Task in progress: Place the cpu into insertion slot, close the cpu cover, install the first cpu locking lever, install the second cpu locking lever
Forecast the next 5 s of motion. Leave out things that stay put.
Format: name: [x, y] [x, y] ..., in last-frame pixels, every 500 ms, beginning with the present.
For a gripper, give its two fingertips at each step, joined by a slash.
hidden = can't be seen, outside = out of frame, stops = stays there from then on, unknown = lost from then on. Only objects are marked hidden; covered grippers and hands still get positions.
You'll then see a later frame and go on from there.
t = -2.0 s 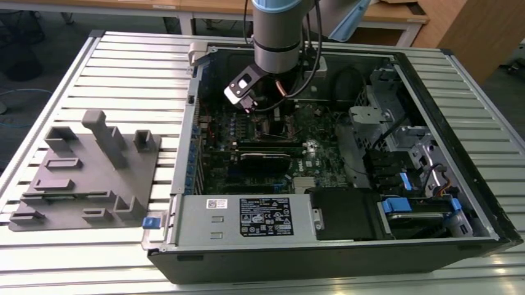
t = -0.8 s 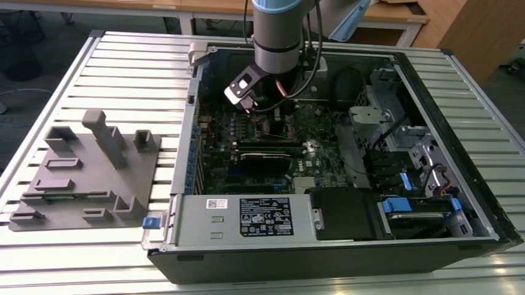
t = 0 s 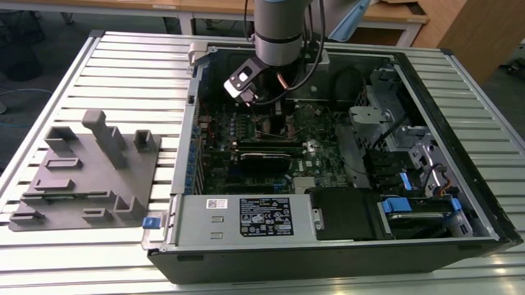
gripper: [277, 137]/[275, 120] [277, 137]/[275, 120] [277, 136]/[275, 121] [277, 133]/[276, 124] [276, 130]/[276, 127] [276, 128]/[276, 128] stops

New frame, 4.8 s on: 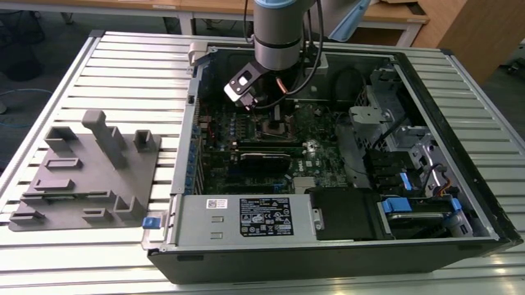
gripper: [275, 132]/[275, 132] [275, 132]/[275, 132] [276, 132]/[275, 132] [276, 129]/[276, 129] [277, 125]/[277, 125] [277, 123]/[277, 123] [277, 122]/[277, 122] stops

